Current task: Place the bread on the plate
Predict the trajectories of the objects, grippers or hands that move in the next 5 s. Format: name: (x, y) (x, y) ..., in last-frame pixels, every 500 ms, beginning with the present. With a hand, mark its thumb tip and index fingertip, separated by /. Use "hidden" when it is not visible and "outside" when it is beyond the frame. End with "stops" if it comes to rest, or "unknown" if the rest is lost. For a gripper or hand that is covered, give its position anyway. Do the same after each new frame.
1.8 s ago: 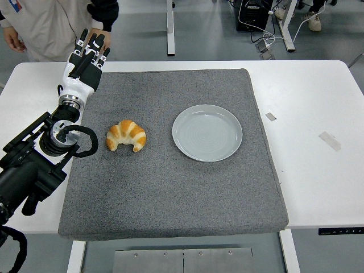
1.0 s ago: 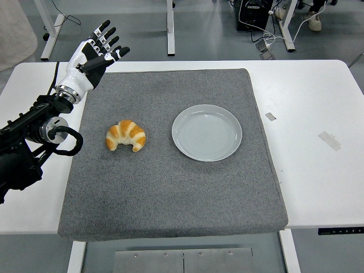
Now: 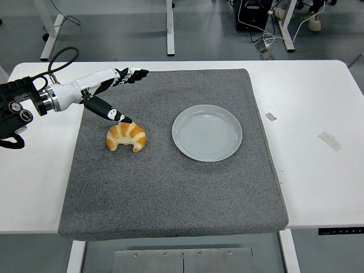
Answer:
croissant: (126, 135) (126, 135) (126, 135) (126, 135) (126, 136) (125, 137) (127, 130) (134, 116) (163, 90) (194, 69) (210, 79)
black and white robot hand: (131, 121)/(148, 72) (109, 139)/(136, 97) (123, 144)/(151, 109) (121, 149)/(147, 118) (120, 150)/(143, 127) (124, 143)/(139, 132) (128, 131)/(140, 124) (136, 114)/(145, 107) (165, 87)/(173, 79) (197, 67)/(208, 60) (215, 78)/(227, 74)

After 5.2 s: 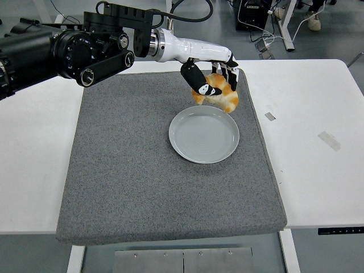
croissant: (216, 93) (189, 103) (179, 105) (190, 98) (198, 110) (195, 124) (191, 132) stops
black and white robot hand: (221, 92)/(234, 90) (194, 102)/(205, 101) (184, 105)/(194, 103) (195, 97)/(205, 95) (203, 110)/(213, 107) (199, 124)/(209, 121) (196, 132)/(205, 129) (194, 135)/(206, 129) (194, 134)/(215, 112) (201, 111)/(216, 69) (188, 59)/(176, 22)

